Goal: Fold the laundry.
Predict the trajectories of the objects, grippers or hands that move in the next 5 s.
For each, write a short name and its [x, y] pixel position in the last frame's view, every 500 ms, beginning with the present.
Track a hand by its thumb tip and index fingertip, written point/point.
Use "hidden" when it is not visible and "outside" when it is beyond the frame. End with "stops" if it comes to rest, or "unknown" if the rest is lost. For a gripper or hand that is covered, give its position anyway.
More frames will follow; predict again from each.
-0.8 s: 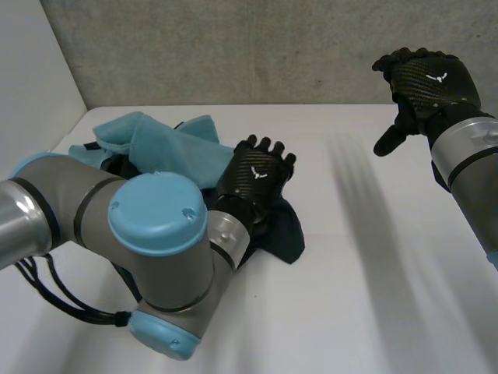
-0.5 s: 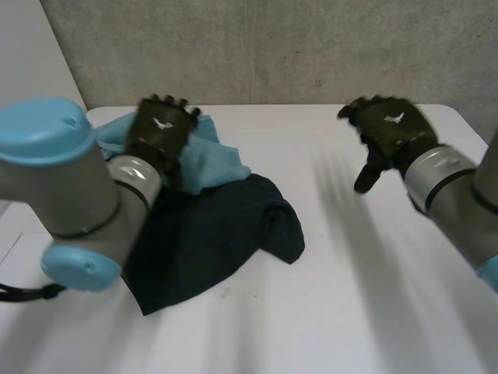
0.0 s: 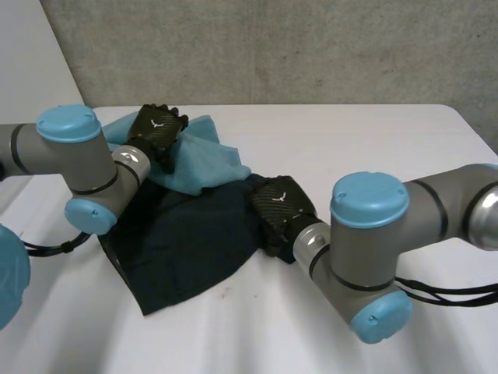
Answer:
teal towel: [163, 154] [109, 158] [66, 161] [66, 161] [66, 161] [66, 161] [66, 161] [68, 161] [73, 162] stops
dark navy shorts: [179, 217] [179, 217] [179, 217] [179, 217] [179, 217] [179, 216] [161, 168] [159, 128] [247, 222] [238, 228] [236, 228]
left robot hand: [169, 171]/[185, 119] [136, 152]/[145, 97] [124, 165]/[129, 104] [182, 278]/[190, 207] [166, 300]/[180, 237] [156, 307]/[173, 251] [160, 193]/[175, 152] [198, 74]/[215, 36] [292, 164]/[321, 85] [174, 241]/[188, 157] [157, 241]/[173, 189]
right robot hand: [272, 252]/[254, 199] [283, 246]/[265, 188] [292, 242]/[273, 182] [291, 247]/[273, 191] [304, 244]/[291, 187] [309, 246]/[299, 189] [321, 239]/[311, 184] [345, 220]/[338, 168] [381, 195]/[367, 141] [330, 254]/[293, 202] [324, 267]/[289, 208]

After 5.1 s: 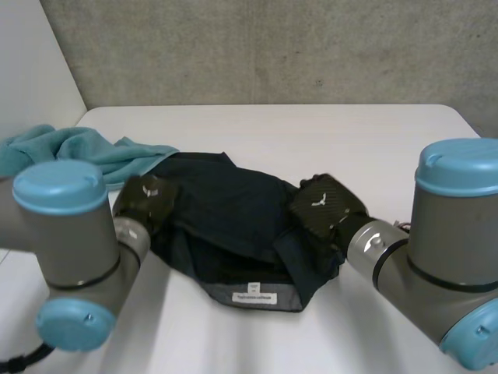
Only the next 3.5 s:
dark navy shorts: [236, 228] [251, 221] [266, 215] [282, 209] [294, 170] [245, 97] [282, 195] [263, 226]
left robot hand: [158, 235]/[176, 191] [174, 251]/[191, 200] [190, 266]/[206, 209] [205, 282]/[222, 218] [199, 172]/[211, 107] outside [183, 109]/[191, 55] [182, 170]/[196, 100]
right robot hand: [325, 266]/[292, 206] [343, 270]/[307, 211] [361, 274]/[321, 217] [379, 277]/[336, 222] [397, 168]/[372, 122] outside [383, 81]/[371, 33] [370, 196]/[346, 136]

